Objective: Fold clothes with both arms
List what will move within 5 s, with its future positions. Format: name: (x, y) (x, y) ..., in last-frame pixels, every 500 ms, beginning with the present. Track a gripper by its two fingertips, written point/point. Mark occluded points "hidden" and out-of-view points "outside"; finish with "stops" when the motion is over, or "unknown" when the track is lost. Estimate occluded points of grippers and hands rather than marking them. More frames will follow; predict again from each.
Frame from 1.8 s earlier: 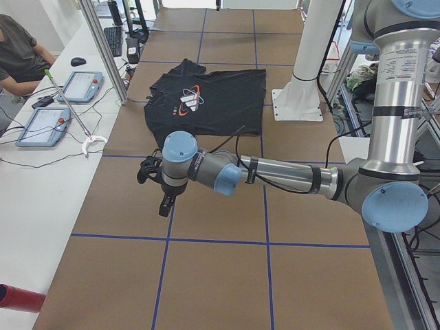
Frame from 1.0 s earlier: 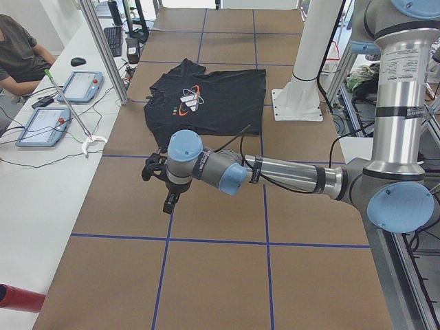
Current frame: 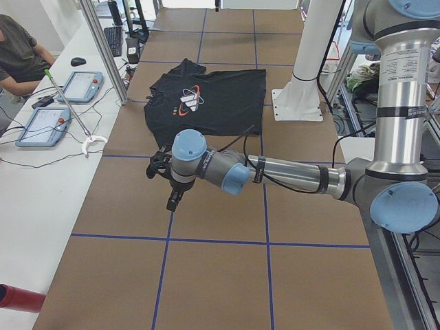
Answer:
robot's left gripper: (173, 206)/(184, 185) (177, 201)/(187, 180) (178, 199)/(188, 179) (177, 195)/(188, 175) (177, 188)/(188, 169) (177, 186)/(189, 167) (177, 183)/(189, 164) stops
robot's right gripper: (218, 12)/(219, 6) (217, 23)/(216, 17) (207, 35)/(207, 29) (199, 43)/(200, 37) (189, 51)/(189, 46) (183, 54)/(184, 50) (185, 57)/(185, 53) (187, 60)/(188, 56) (188, 61)/(189, 57) (188, 59)/(188, 59) (189, 55)/(189, 55)

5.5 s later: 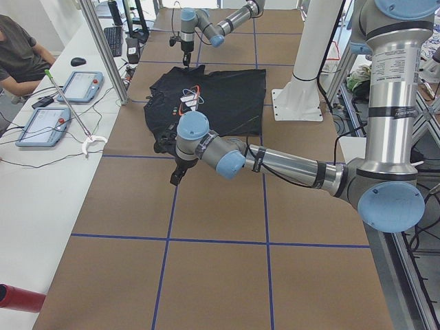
robot's left gripper: (177, 181)/(189, 163) (178, 181)/(189, 162) (178, 175)/(189, 157) (173, 148)/(182, 131) (164, 145)/(172, 131) (161, 153)/(168, 142) (161, 153)/(166, 145) (161, 154)/(165, 145) (161, 153)/(165, 147) (162, 151)/(164, 148) (162, 142)/(162, 141)
robot's right gripper: (188, 70)/(188, 70) (183, 80)/(183, 80) (184, 84)/(184, 84) (183, 87)/(185, 82) (192, 83)/(195, 76) (202, 75)/(205, 70) stops

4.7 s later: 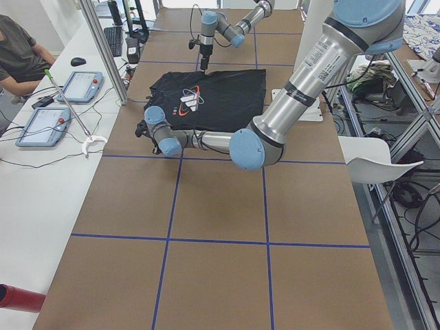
robot's left gripper: (163, 150)/(163, 150) (162, 131)/(162, 131) (167, 102)/(167, 102) (165, 100)/(165, 100) (167, 98)/(168, 91) (183, 104)/(184, 89) (189, 106)/(189, 90) (192, 108)/(192, 93) stops
robot's right gripper: (203, 75)/(206, 69) (204, 73)/(207, 68) (205, 72)/(208, 67) (205, 72)/(208, 66) (205, 70)/(208, 65) (218, 69)/(224, 65) (244, 69)/(251, 65) (256, 72)/(262, 67) (260, 72)/(264, 67) stops

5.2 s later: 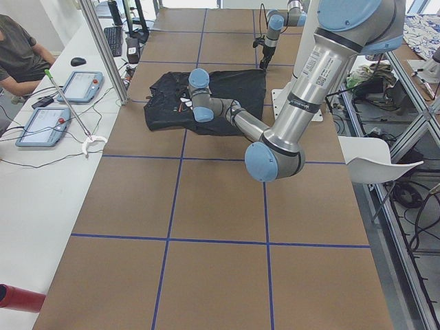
robot's left gripper: (195, 111)/(195, 95) (195, 110)/(195, 95) (203, 111)/(201, 96) (230, 110)/(225, 96) (248, 123)/(243, 112) (257, 131)/(252, 121) (261, 131)/(256, 122) (260, 129)/(259, 127) (262, 124)/(262, 123) (265, 118)/(264, 117) (268, 115)/(268, 115)
robot's right gripper: (262, 72)/(266, 68) (263, 72)/(265, 70) (265, 66)/(265, 66) (266, 63)/(266, 62) (266, 63)/(266, 63) (266, 63)/(266, 63) (266, 63)/(266, 63) (266, 63)/(266, 63) (266, 63)/(266, 63) (266, 61)/(266, 61) (266, 58)/(266, 58)

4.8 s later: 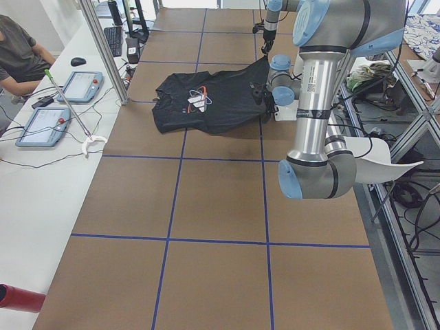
black printed T-shirt: (212, 100) (211, 100) (207, 101) (199, 101) (195, 102) (190, 102) stops
robot's left gripper: (267, 113)/(267, 113) (267, 121)/(267, 121) (253, 111)/(253, 111) (232, 103)/(232, 102) (208, 107)/(207, 107) (187, 118)/(187, 117) (170, 128)/(170, 125) (162, 130)/(160, 120) (160, 123)/(158, 113) stops
robot's right gripper: (266, 58)/(266, 58) (266, 58)/(266, 58) (258, 54)/(259, 54) (238, 49)/(238, 49) (214, 51)/(214, 51) (200, 55)/(200, 55) (185, 62)/(185, 61) (172, 64)/(180, 59) (188, 59)/(199, 55) (208, 67)/(218, 63) (216, 71)/(226, 67)

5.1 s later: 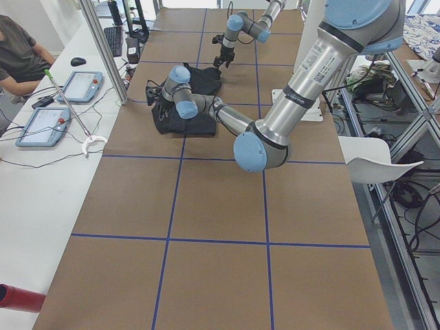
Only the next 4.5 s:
black printed T-shirt: (187, 102) (187, 102) (187, 102) (187, 102) (187, 102) (187, 102) (187, 102) (190, 101) (193, 99) (213, 93)
robot's right gripper: (218, 71)/(227, 67) (224, 73)/(230, 70) (225, 74)/(231, 71) (223, 73)/(229, 70) (222, 73)/(226, 69) (222, 74)/(225, 70) (220, 75)/(223, 72) (220, 72)/(220, 72) (226, 65)/(226, 65) (252, 65)/(252, 65)

